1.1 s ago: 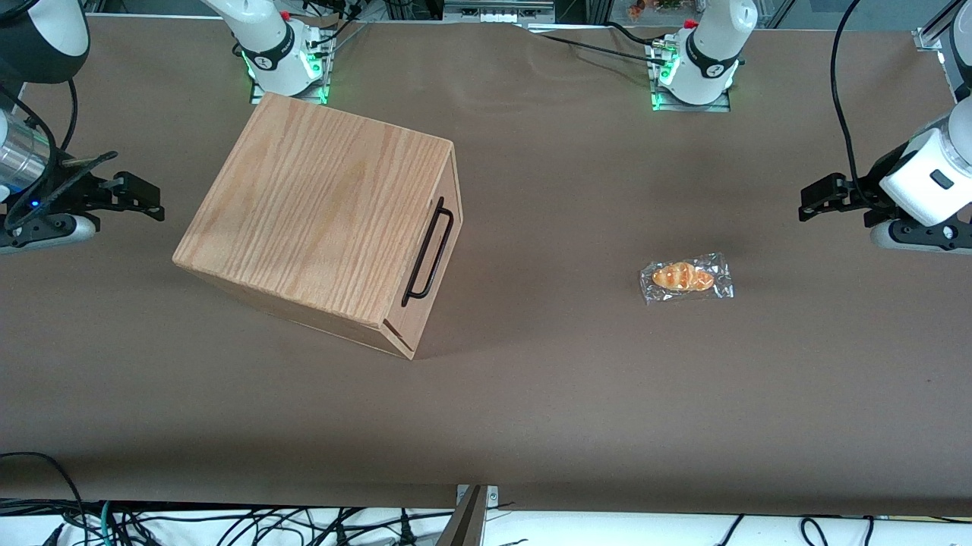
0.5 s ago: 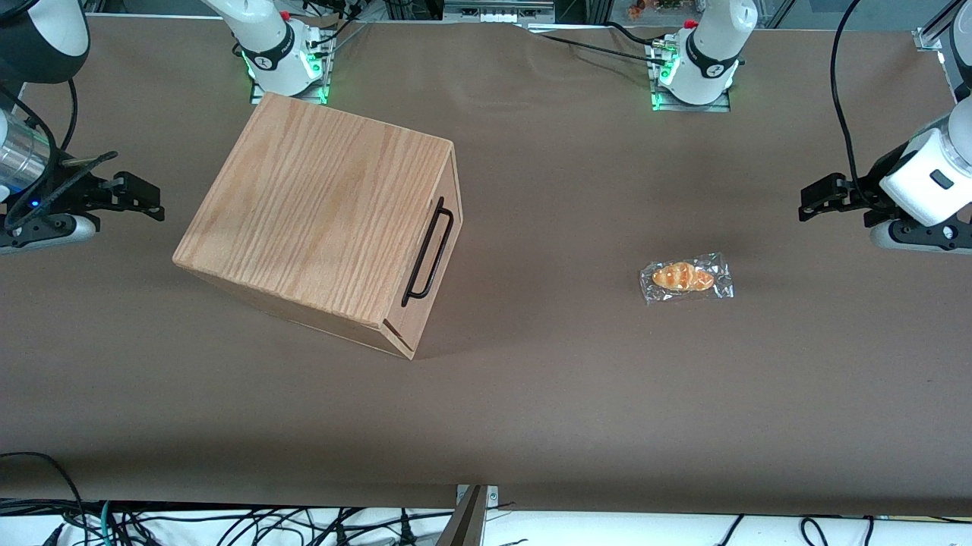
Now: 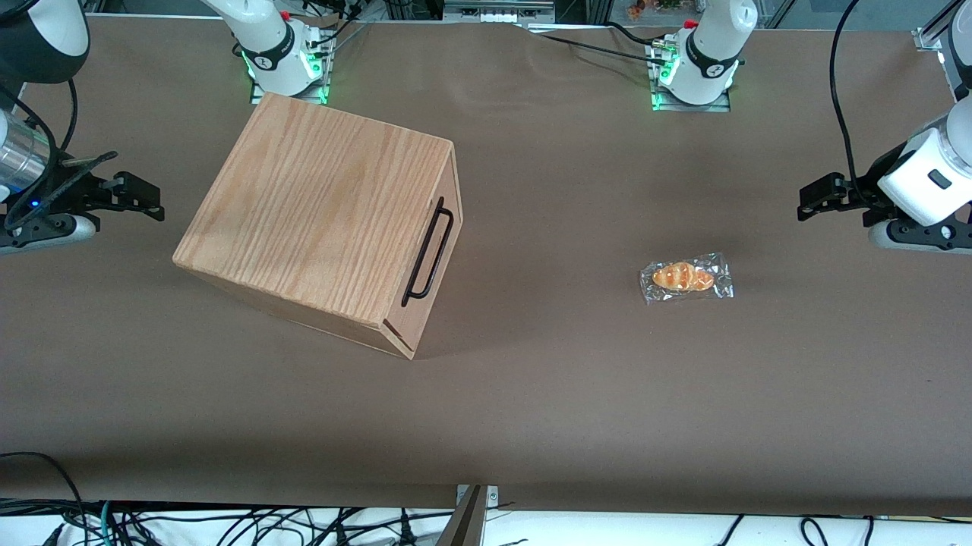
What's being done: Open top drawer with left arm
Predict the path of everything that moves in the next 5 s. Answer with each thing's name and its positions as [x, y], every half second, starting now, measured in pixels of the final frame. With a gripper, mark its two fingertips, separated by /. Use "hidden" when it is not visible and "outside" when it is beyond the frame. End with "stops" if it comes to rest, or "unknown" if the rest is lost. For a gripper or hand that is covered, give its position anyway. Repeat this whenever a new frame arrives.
wooden top drawer with black handle: [337, 228] [337, 228] [337, 228] [337, 228] [337, 228] [337, 228] [337, 228] [337, 228] [343, 229] [363, 235] [391, 243]
gripper: [802, 214]/[864, 219] [802, 214]/[864, 219] [795, 213]/[856, 219] [657, 205]/[707, 223] [532, 227]/[579, 243] [455, 234]/[503, 246] [439, 242]/[485, 252] [434, 239]/[479, 248] [440, 246]/[485, 254] [458, 264]/[503, 270] [481, 285]/[526, 287]

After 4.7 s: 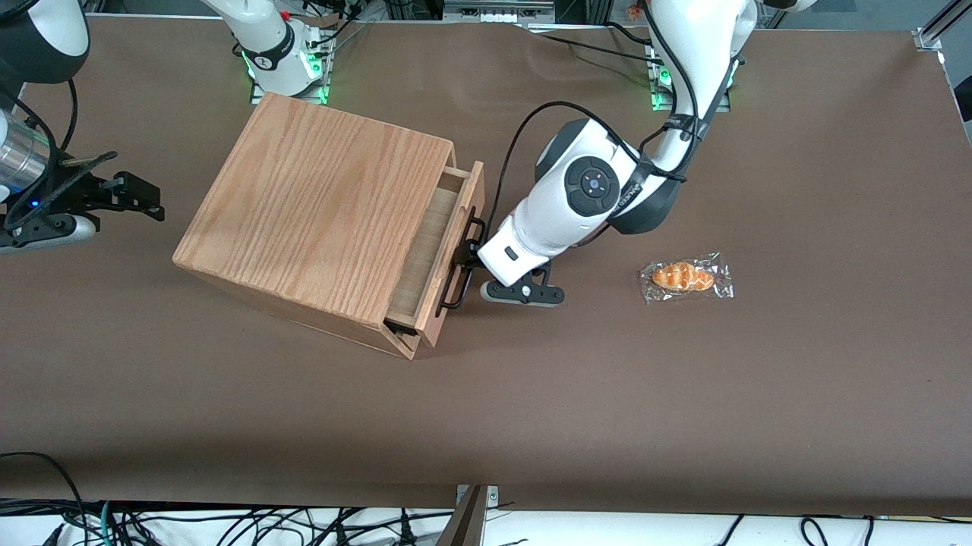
wooden top drawer with black handle: [372, 238] [399, 245] [414, 250] [422, 253] stops
gripper: [463, 269]/[508, 274] [487, 289]/[532, 291] [499, 298]/[544, 298] [508, 303]/[552, 302] [520, 297]/[566, 295] [620, 298]/[665, 292] [727, 298]/[777, 300] [831, 246]/[892, 258] [832, 174]/[898, 189] [824, 190]/[889, 202] [822, 192]/[886, 203]

